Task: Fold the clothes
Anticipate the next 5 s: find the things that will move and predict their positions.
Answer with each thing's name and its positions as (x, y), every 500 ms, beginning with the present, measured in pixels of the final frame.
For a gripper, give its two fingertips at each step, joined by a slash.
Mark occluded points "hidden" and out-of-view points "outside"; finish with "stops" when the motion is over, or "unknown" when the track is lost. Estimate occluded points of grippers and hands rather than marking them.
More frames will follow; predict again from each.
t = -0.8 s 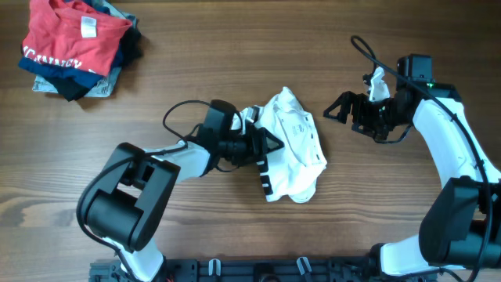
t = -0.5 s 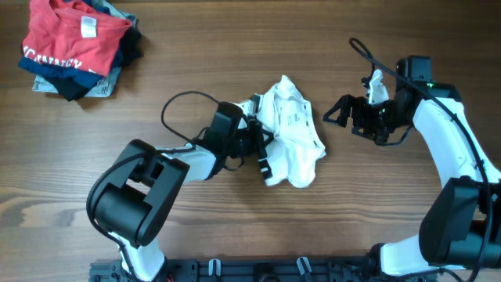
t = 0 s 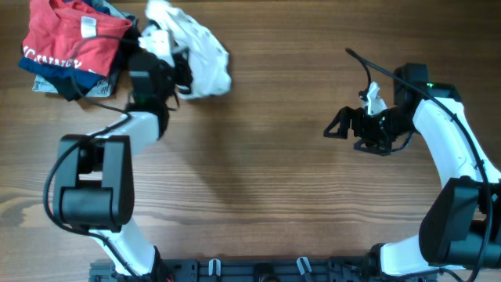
white shirt with black print: (190, 53) (108, 33) (92, 37) (77, 41) (70, 42) stops
robot's left gripper: (183, 47)/(188, 47) (84, 4)/(92, 3) (26, 42)/(48, 33) outside outside outside (92, 163)/(146, 165) (100, 203)/(155, 211) stops
robot's right gripper: (327, 134)/(354, 147) (329, 142)/(359, 154) (329, 145)/(359, 159) (337, 135)/(369, 146) (337, 144)/(368, 156) (353, 144)/(390, 152) (362, 221)/(404, 216) (362, 222)/(403, 219) (375, 201)/(420, 197) (350, 149)/(396, 135) (358, 145)/(399, 143)

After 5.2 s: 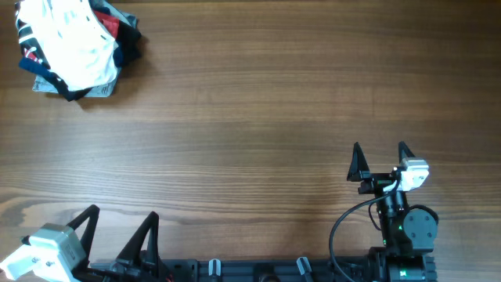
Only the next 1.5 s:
robot's left gripper: (100, 203)/(155, 211) (104, 199)/(154, 204) (143, 141)/(180, 147) (139, 149)/(178, 150)

